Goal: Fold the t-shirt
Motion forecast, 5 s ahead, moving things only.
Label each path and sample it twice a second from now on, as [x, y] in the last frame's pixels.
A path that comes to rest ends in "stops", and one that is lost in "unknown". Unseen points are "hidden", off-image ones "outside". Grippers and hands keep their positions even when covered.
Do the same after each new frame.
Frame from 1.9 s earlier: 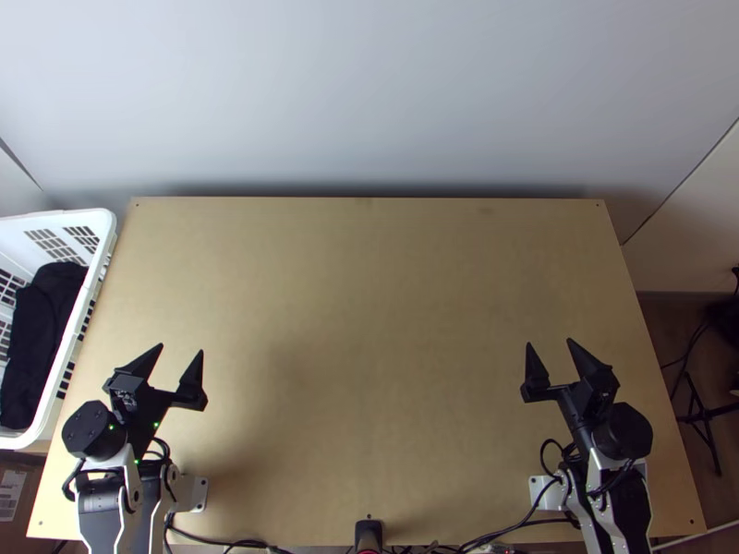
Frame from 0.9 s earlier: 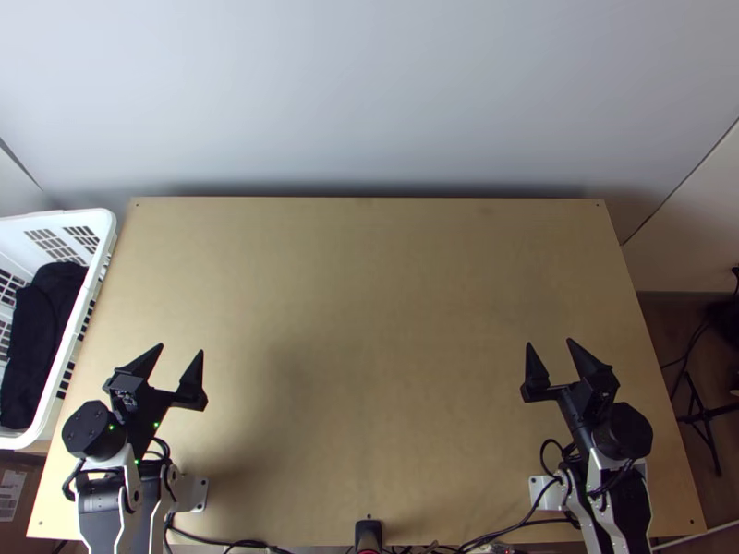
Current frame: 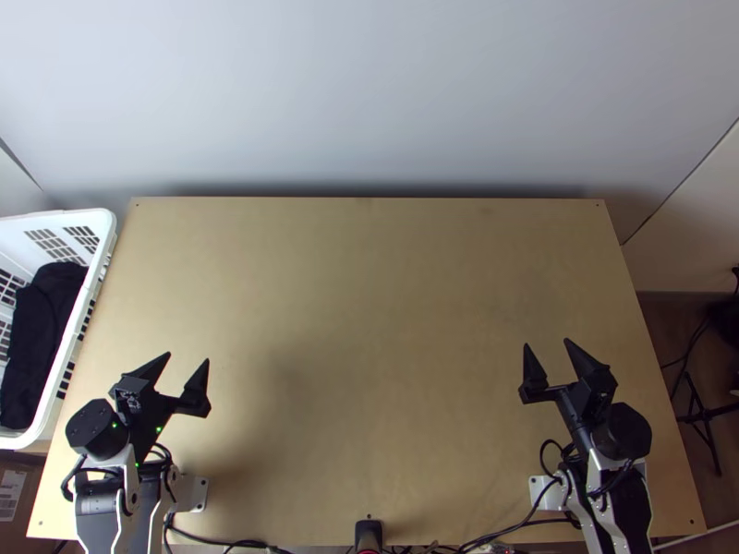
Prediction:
robot's left gripper: [186, 365] [178, 364] [171, 363] [168, 360] [160, 348] [143, 315] [143, 264] [145, 201] [142, 187] [67, 228] [27, 265]
robot's right gripper: [547, 349] [563, 345] [567, 348] [564, 348] [570, 342] [579, 294] [561, 230] [544, 183] [539, 179] [532, 180] [532, 184]

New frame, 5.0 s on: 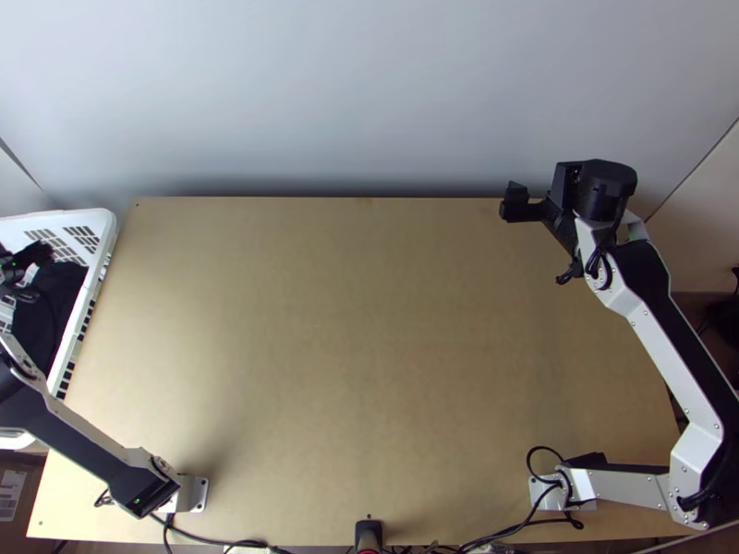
black t-shirt: [33, 347] [33, 347] [33, 347] [33, 347] [33, 347] [32, 344] [30, 324] [28, 292] [27, 261] [129, 247] [275, 313]
robot's left gripper: [27, 265] [21, 280] [33, 296] [49, 312] [66, 322] [60, 325] outside outside outside [106, 210] [274, 309]
robot's right gripper: [532, 184] [534, 190] [544, 189] [544, 189] [541, 187] [538, 187] [537, 185] [546, 200] [543, 217] [545, 234] [570, 244]

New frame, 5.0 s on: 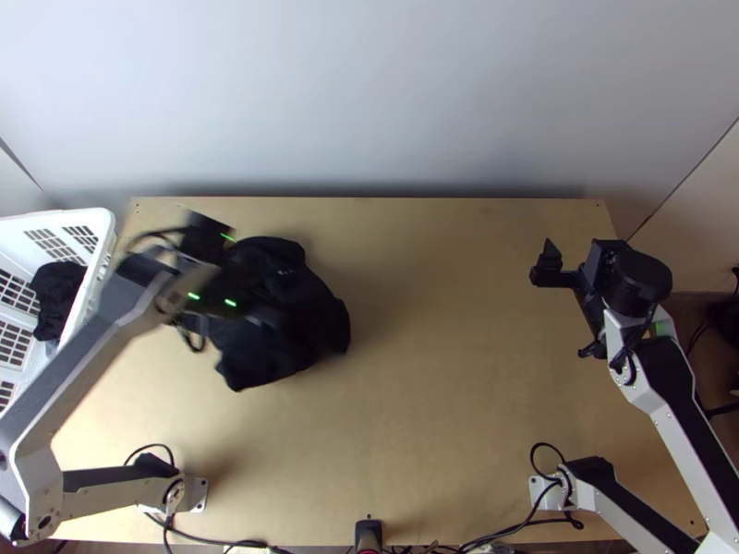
black t-shirt: [275, 313] [356, 310] [424, 297] [419, 300] [401, 283] [405, 287] [405, 287] [405, 287] [404, 286] [422, 259] [460, 199]
robot's left gripper: [274, 309] [361, 287] [419, 245] [404, 259] [358, 249] [353, 243] [305, 237] [294, 244] [291, 249] [299, 264] [318, 286]
robot's right gripper: [570, 244] [569, 267] [562, 294] [561, 305] [552, 311] [525, 305] [492, 283] [455, 280] [451, 265] [467, 167] [540, 18]

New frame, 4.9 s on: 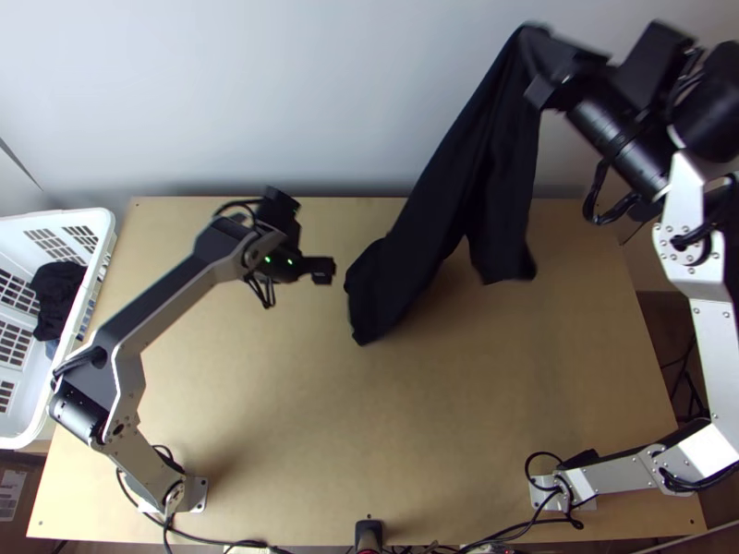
black t-shirt: [455, 202] [483, 189] [512, 208] [501, 212] [505, 220] [506, 219] [493, 217] [433, 237] [355, 249] [330, 264] [334, 285]
robot's left gripper: [308, 277] [336, 304] [393, 303] [444, 319] [432, 315] [436, 300] [410, 239] [363, 192] [277, 117] [296, 119] [375, 117]
robot's right gripper: [523, 39] outside outside [581, 31] [594, 56] [603, 56] [573, 97] [489, 133] [408, 211] [333, 319] [241, 405]

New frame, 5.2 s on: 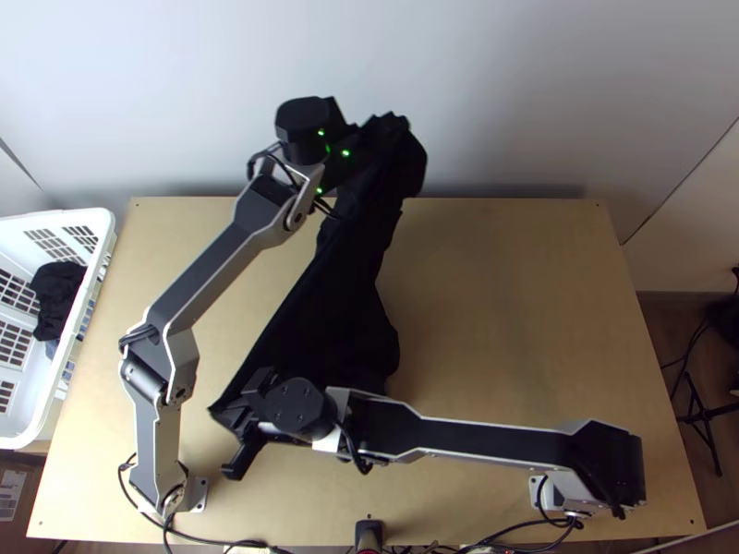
black t-shirt: [335, 294] [349, 298] [363, 302] [379, 303] [405, 295] [403, 289] [400, 292] [401, 313] stops
robot's left gripper: [401, 121] [487, 174] [508, 208] [497, 199] [488, 177] [454, 136] [427, 133] [421, 178] [409, 261] [382, 299] [359, 333]
robot's right gripper: [216, 419] [223, 429] [226, 370] [215, 306] [222, 288] [282, 301] [432, 244] [518, 217] [509, 237] [473, 217] [449, 215]

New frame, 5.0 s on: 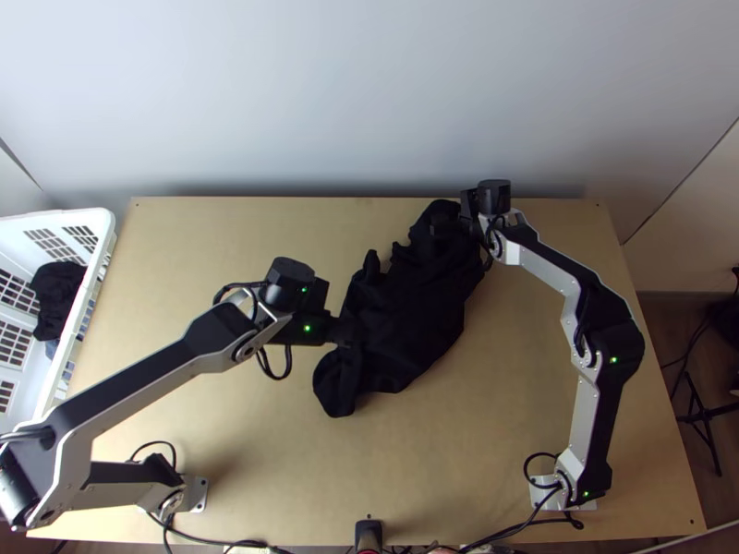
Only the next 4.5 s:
black t-shirt: [401, 313] [401, 313] [401, 313] [401, 313] [401, 313] [401, 313] [401, 313] [376, 306] [345, 297] [313, 288]
robot's left gripper: [359, 333] [348, 335] [347, 339] [312, 299] [336, 325] [355, 343] [345, 340] [293, 293] [202, 186] [179, 253]
robot's right gripper: [449, 215] [454, 208] [461, 205] [477, 191] [478, 195] [474, 195] [475, 190] [479, 193] [477, 202] [474, 212]

